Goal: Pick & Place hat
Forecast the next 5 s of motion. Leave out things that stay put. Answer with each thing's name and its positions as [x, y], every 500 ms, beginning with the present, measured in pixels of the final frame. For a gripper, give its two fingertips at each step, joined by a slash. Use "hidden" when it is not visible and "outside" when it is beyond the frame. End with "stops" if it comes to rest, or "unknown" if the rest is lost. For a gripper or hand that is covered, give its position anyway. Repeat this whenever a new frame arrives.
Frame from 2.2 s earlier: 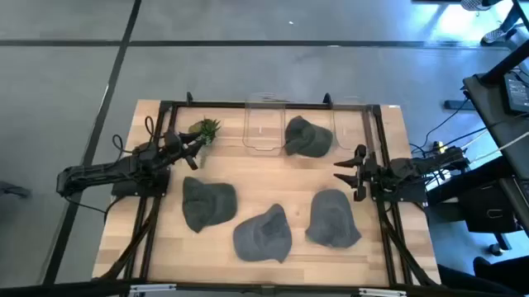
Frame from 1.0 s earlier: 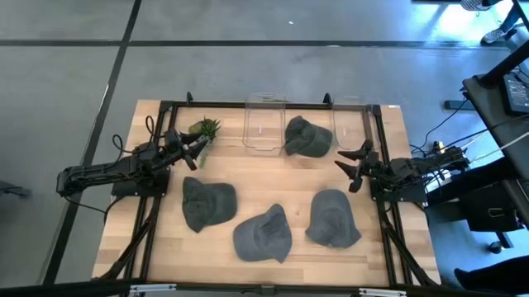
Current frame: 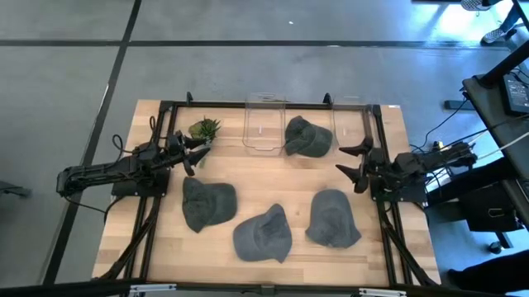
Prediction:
gray baseball cap: [332, 219] [332, 219] [332, 219] [332, 219] [332, 222] [330, 231] [320, 224] [294, 166] [289, 131] [287, 110] [279, 113]
robot's left gripper: [208, 141]/[210, 149] [207, 139]/[210, 147] [207, 140]/[210, 148] [208, 141]/[210, 149] [208, 141]/[210, 149] [208, 141]/[210, 149] [206, 137]/[208, 145] [202, 135]/[202, 145] [222, 139]/[223, 150] [246, 125]/[251, 137] [250, 123]/[257, 134]
robot's right gripper: [334, 167]/[337, 151] [326, 191]/[329, 175] [328, 197]/[331, 183] [326, 197]/[328, 184] [330, 206]/[331, 195] [332, 208]/[332, 206] [329, 205]/[329, 204] [330, 159]/[330, 158] [322, 122]/[323, 120] [322, 132]/[322, 131] [310, 136]/[311, 135]

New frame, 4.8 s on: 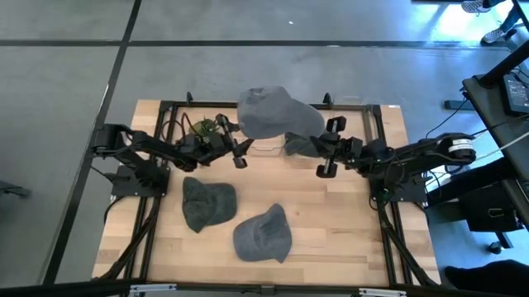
gray baseball cap: [279, 114] [279, 111] [273, 116] [271, 118] [269, 120] [268, 122] [268, 125] [273, 132] [269, 143] [270, 165] [269, 166]
robot's left gripper: [253, 123]/[258, 135] [245, 128]/[253, 138] [239, 126]/[248, 137] [245, 134]/[251, 146] [245, 135]/[251, 147] [245, 135]/[249, 143] [249, 140]/[249, 141] [254, 143]/[254, 144] [257, 152]/[257, 152] [262, 151]/[262, 152] [258, 153]/[258, 153]
robot's right gripper: [311, 136]/[311, 135] [311, 134]/[311, 133] [307, 138]/[307, 137] [307, 136]/[308, 135] [304, 138]/[304, 137] [301, 140]/[302, 138] [298, 142]/[299, 139] [292, 145]/[297, 133] [300, 153]/[305, 142] [296, 164]/[297, 151] [287, 165]/[289, 149]

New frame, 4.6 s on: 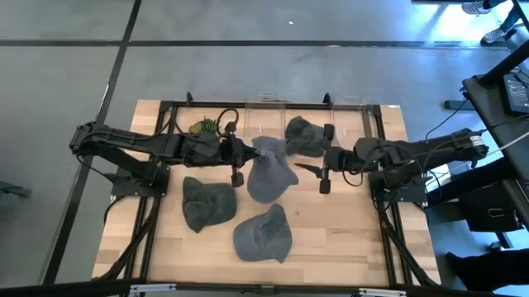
gray baseball cap: [270, 169] [269, 165] [268, 162] [268, 165] [268, 168] [272, 170] [279, 165] [278, 142] [277, 120] [274, 104] [267, 99]
robot's left gripper: [261, 153]/[261, 153] [258, 153]/[258, 153] [259, 153]/[259, 153] [259, 153]/[259, 153] [256, 159]/[256, 160] [252, 160]/[252, 161] [239, 156]/[239, 157] [230, 156]/[230, 156] [220, 158]/[220, 159] [216, 154]/[216, 154] [216, 151]/[216, 151]
robot's right gripper: [294, 163]/[295, 150] [284, 168]/[286, 151] [271, 173]/[274, 153] [270, 164]/[273, 151] [273, 159]/[273, 158] [276, 157]/[277, 157] [284, 153]/[284, 153] [286, 138]/[286, 138] [291, 107]/[291, 107] [289, 87]/[289, 87] [275, 80]/[275, 80]

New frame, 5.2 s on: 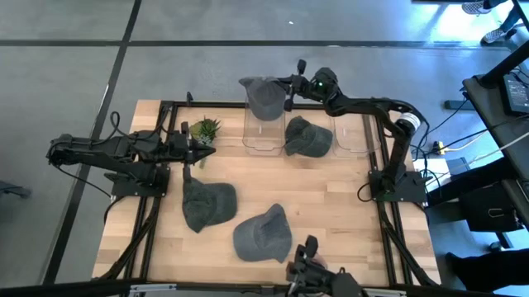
robot's left gripper: [216, 150]/[216, 150] [216, 150]/[216, 150] [216, 150]/[216, 150] [215, 147]/[215, 147] [215, 147]/[215, 148] [215, 148]/[215, 148] [215, 148]/[215, 148] [220, 148]/[220, 149] [234, 146]/[234, 147] [249, 145]/[250, 147] [259, 148]/[261, 156]
robot's right gripper: [272, 80]/[272, 79] [272, 84]/[272, 83] [272, 89]/[276, 80] [287, 86]/[293, 76] [304, 130]/[306, 120] [302, 146]/[302, 137] [305, 142]/[305, 133] [308, 131]/[309, 130] [317, 110]/[317, 110] [309, 130]/[309, 130] [300, 149]/[300, 149]

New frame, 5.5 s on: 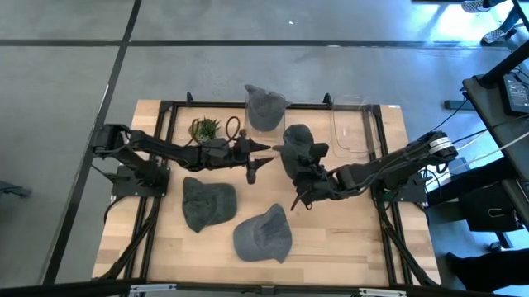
dark green baseball cap: [298, 153] [296, 159] [291, 165] [284, 184] [281, 191] [281, 194] [280, 198] [279, 200] [277, 193] [291, 164] [329, 120]
robot's left gripper: [271, 148]/[274, 158] [279, 153]/[280, 164] [279, 156]/[279, 159] [278, 178]/[277, 178] [271, 191]/[271, 191] [267, 203]/[267, 203] [268, 203]/[268, 203] [271, 199]/[271, 200] [268, 192]/[265, 195] [257, 164]/[253, 172] [249, 156]/[247, 164]
robot's right gripper: [297, 156]/[297, 156] [296, 162]/[296, 162] [292, 167]/[292, 166] [293, 181]/[295, 170] [291, 190]/[288, 174] [287, 183]/[284, 169] [283, 192]/[278, 181] [281, 185]/[279, 182] [281, 177]/[281, 175] [298, 152]/[298, 150] [340, 101]/[340, 99]

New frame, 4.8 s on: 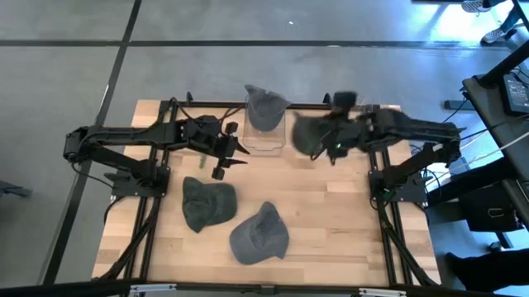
dark green baseball cap: [312, 134] [347, 105] [352, 104] [354, 107] stops
robot's left gripper: [249, 155]/[247, 163] [249, 156]/[247, 164] [250, 156]/[248, 164] [250, 154]/[248, 162] [250, 150]/[248, 158] [250, 149]/[249, 157] [250, 151]/[248, 159] [249, 156]/[248, 164] [258, 170]/[256, 178] [256, 178]/[255, 186] [253, 179]/[252, 187]
robot's right gripper: [325, 117]/[326, 115] [356, 86]/[356, 83] [351, 87]/[350, 85] [348, 88]/[348, 86] [349, 90]/[349, 84] [351, 83]/[351, 72] [295, 133]/[297, 120] [288, 179]/[289, 167] [287, 202]/[288, 191] [279, 218]/[281, 208] [275, 225]/[278, 216]

